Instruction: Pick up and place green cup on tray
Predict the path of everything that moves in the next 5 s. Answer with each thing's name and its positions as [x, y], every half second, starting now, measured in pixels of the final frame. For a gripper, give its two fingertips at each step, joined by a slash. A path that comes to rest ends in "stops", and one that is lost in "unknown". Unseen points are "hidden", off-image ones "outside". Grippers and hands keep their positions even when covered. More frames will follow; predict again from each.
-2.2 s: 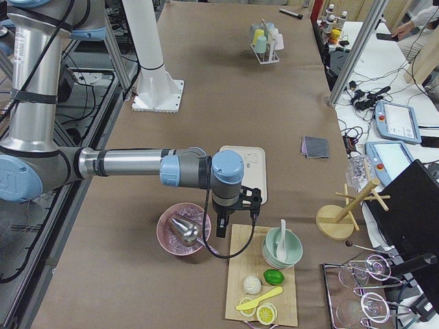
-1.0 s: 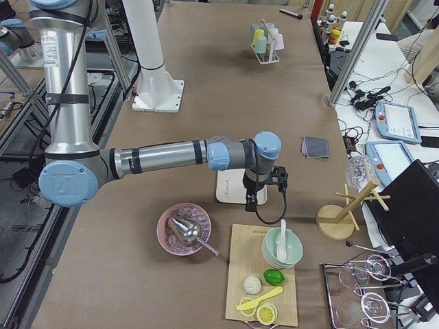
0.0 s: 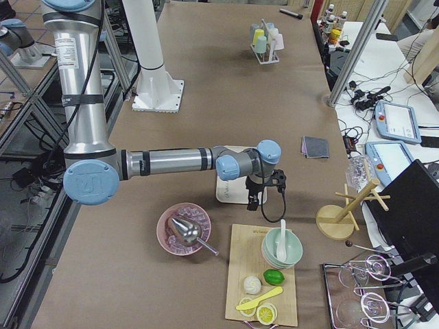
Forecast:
cream rectangular tray: [241, 175] [241, 175] [241, 175] [241, 175] [241, 175] [241, 175] [242, 176] [242, 176] [244, 174] [245, 167] [246, 161]
robot's left gripper: outside/[251, 1] [250, 7]/[243, 13] [248, 20]/[237, 27] [251, 28]/[238, 35] [256, 41]/[245, 44] [258, 43]/[250, 42] [257, 46]/[249, 42] [258, 50]/[250, 45] [259, 50]/[252, 44] stops
robot's right gripper: [248, 190]/[249, 209] [243, 189]/[243, 207] [241, 191]/[241, 208] [239, 195]/[238, 210] [237, 200]/[237, 211] [238, 202]/[237, 210] [238, 204]/[237, 210] [238, 206]/[238, 207] [240, 203]/[240, 204] [243, 194]/[243, 195] [246, 186]/[246, 187]

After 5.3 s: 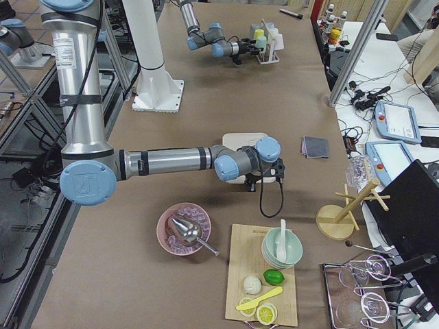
cream rectangular tray: [247, 158] [250, 138] [252, 119] [251, 105] [245, 97] [240, 88] stops
green cup: [261, 45] [261, 44] [261, 43] [262, 37] [263, 25] [263, 14] [264, 18] [263, 22] [252, 38] [240, 54] [237, 65]
robot's left gripper: [262, 51]/[255, 44] [264, 51]/[257, 43] [266, 50]/[259, 43] [266, 49]/[260, 43] [269, 40]/[263, 36] [268, 21]/[263, 17] [270, 12]/[266, 13] [268, 20]/[264, 27] [257, 40]/[251, 49] [244, 57]/[235, 64] [243, 74]/[233, 78]
robot's right gripper: [247, 183]/[247, 184] [255, 170]/[255, 171] [256, 146]/[256, 146] [248, 126]/[248, 126] [242, 114]/[242, 115] [237, 106]/[237, 106] [235, 103]/[235, 103] [237, 102]/[236, 108] [247, 106]/[247, 120] [246, 124]/[248, 140] [239, 148]/[242, 165]

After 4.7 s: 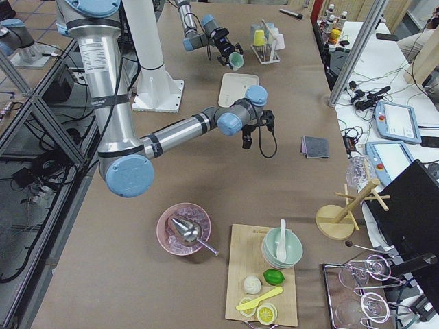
green cup: [235, 60] [238, 69] [242, 75] [245, 81] [244, 83] [242, 85] [240, 86] [239, 86] stops
robot's left gripper: [243, 65]/[233, 72] [245, 76]/[235, 80] [250, 83]/[241, 87] [250, 87]/[242, 91] [248, 90]/[239, 93] [247, 91]/[238, 94] [245, 91]/[236, 95] [245, 91]/[235, 94] [245, 89]/[233, 93] [245, 81]/[232, 85] [255, 65]/[243, 71]
robot's right gripper: [242, 132]/[244, 148] [238, 161]/[242, 179] [236, 181]/[240, 201] [234, 201]/[233, 225] [234, 216]/[229, 241] [235, 220]/[229, 246] stops

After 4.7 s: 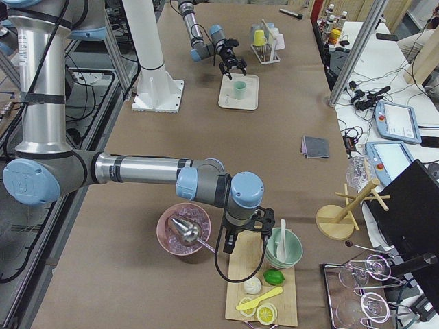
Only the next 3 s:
robot's left gripper: [246, 76]/[233, 80] [264, 59]/[252, 67] [287, 33]/[279, 44] [284, 8]/[282, 16] [261, 3]/[263, 8] outside/[253, 4] outside/[253, 1]

